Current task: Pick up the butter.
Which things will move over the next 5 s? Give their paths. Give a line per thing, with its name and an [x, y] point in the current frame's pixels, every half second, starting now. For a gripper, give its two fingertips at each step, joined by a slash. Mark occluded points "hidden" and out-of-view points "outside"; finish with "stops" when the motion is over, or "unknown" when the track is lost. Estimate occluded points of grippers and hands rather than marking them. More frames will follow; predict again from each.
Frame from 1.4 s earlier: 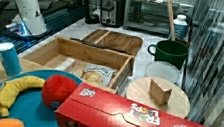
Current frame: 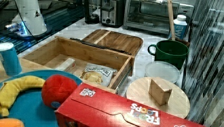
white stick of butter: [64, 67] [64, 67] [64, 67] [64, 67] [64, 67] [64, 67] [64, 67] [62, 67] [60, 66] [59, 62] [57, 59]
black robot gripper: outside outside [43, 15]/[65, 22] [48, 30]/[71, 38] [51, 43]/[74, 51] [51, 52]/[74, 60] [52, 62]/[73, 68] [51, 66]/[68, 71] [50, 67]/[60, 71] [49, 64]/[60, 68] [48, 61]/[60, 64]

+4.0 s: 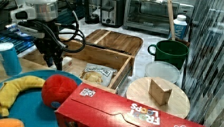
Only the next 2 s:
white stick of butter: [60, 66] [59, 62] [57, 59] [55, 49] [51, 36]
black robot gripper: [50, 67]/[60, 71] [49, 64]/[60, 68] [48, 61]/[60, 64] [46, 51]/[57, 55] [42, 36]/[54, 41]

